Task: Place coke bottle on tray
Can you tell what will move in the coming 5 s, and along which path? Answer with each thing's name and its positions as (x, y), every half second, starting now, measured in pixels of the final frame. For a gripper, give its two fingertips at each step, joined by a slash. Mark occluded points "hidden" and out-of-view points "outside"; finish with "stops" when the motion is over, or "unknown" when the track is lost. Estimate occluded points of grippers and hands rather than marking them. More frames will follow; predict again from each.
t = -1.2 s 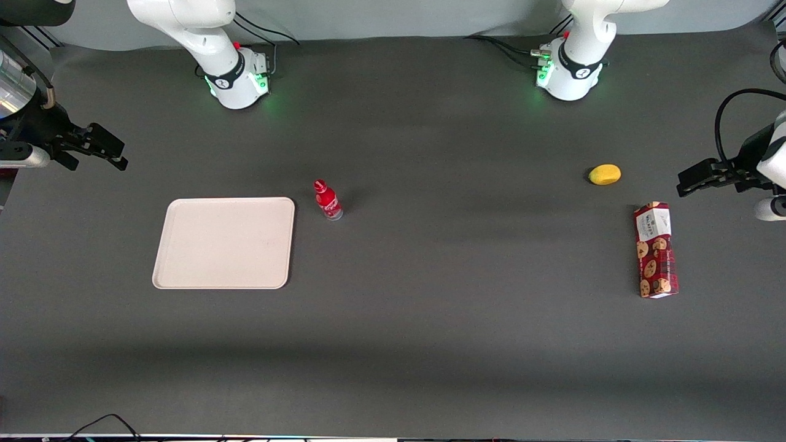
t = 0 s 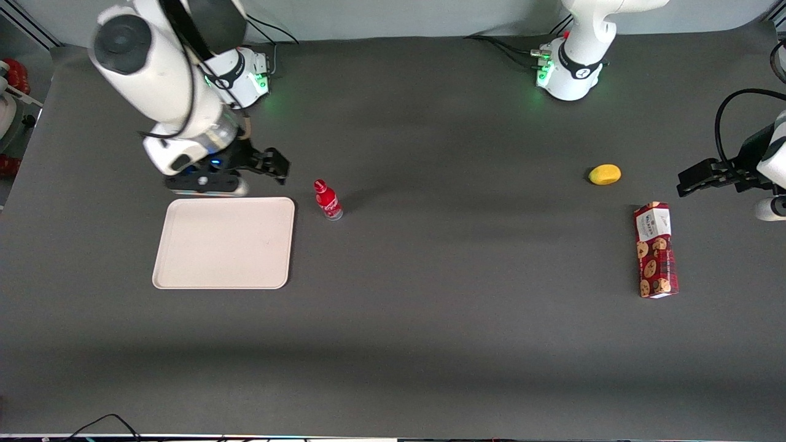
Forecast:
red coke bottle: (328, 200) (328, 200) (328, 200) (328, 200) (328, 200) (330, 200) (316, 199) (264, 189) (183, 211) (160, 223) (161, 227)
left gripper: (282, 182)/(242, 182) (304, 185)/(267, 185) (326, 188)/(293, 188) (339, 191)/(308, 191) (341, 191)/(311, 191) (329, 190)/(319, 190) (315, 188)/(305, 188) (259, 177)/(248, 177) (170, 200)/(159, 203) (144, 213)/(134, 216) (146, 215)/(135, 220)

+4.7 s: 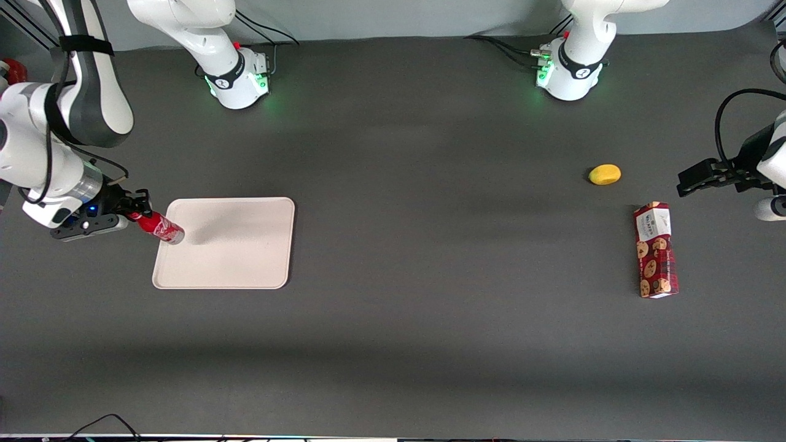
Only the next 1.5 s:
left gripper: (142, 215)/(133, 219) (148, 216)/(136, 220) (154, 217)/(140, 222) (158, 217)/(142, 223)

